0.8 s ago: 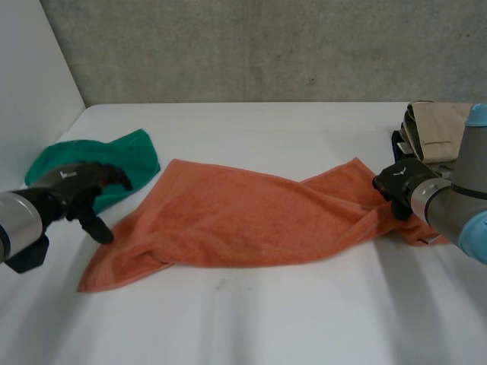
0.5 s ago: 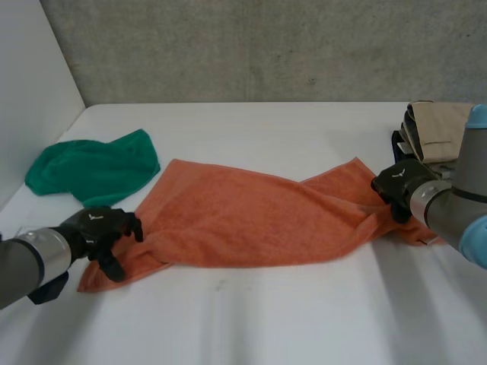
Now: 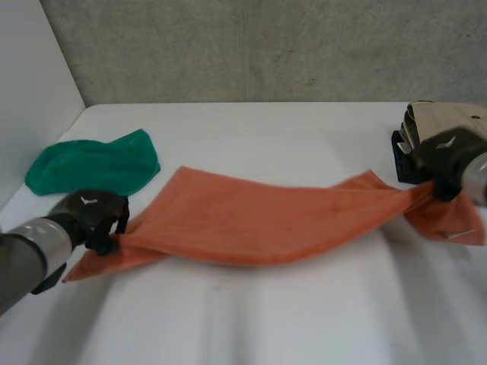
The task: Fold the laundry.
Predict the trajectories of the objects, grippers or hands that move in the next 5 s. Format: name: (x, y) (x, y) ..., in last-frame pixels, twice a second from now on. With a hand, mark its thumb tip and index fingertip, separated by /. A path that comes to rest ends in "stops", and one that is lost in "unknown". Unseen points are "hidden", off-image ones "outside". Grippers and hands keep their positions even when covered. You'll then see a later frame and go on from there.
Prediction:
orange towel: (263, 221) (270, 213) (243, 199) (229, 190) (222, 181) (216, 167) (228, 173) (241, 179) (251, 185) (250, 188) (249, 191)
left robot hand: (113, 248)/(120, 233) (100, 202)/(104, 186) (118, 125)/(122, 105) (119, 58)/(124, 41) (109, 9)/(118, 0) (104, 18)/(117, 14) (108, 90)/(118, 83) (113, 162)/(120, 152) (115, 223)/(121, 209) (105, 243)/(119, 215) (96, 262)/(116, 222)
right robot hand: (441, 198)/(426, 181) (370, 118)/(347, 56) (368, 227)/(350, 161) (356, 263)/(348, 194) (334, 254)/(337, 193) (310, 256)/(316, 234) (338, 244)/(338, 223) (366, 232)/(360, 212) (390, 223)/(378, 205) (395, 229)/(384, 211) (401, 236)/(389, 217)

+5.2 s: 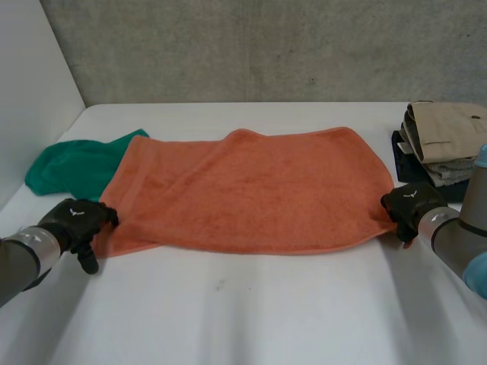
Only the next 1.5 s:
orange towel: (248, 192) (247, 198) (246, 204) (245, 210)
left robot hand: (92, 270)/(116, 224) (92, 244)/(111, 209) (91, 217)/(105, 193) (91, 191)/(100, 177)
right robot hand: (403, 238)/(391, 219) (404, 218)/(392, 200) (404, 198)/(392, 181) (404, 179)/(393, 162)

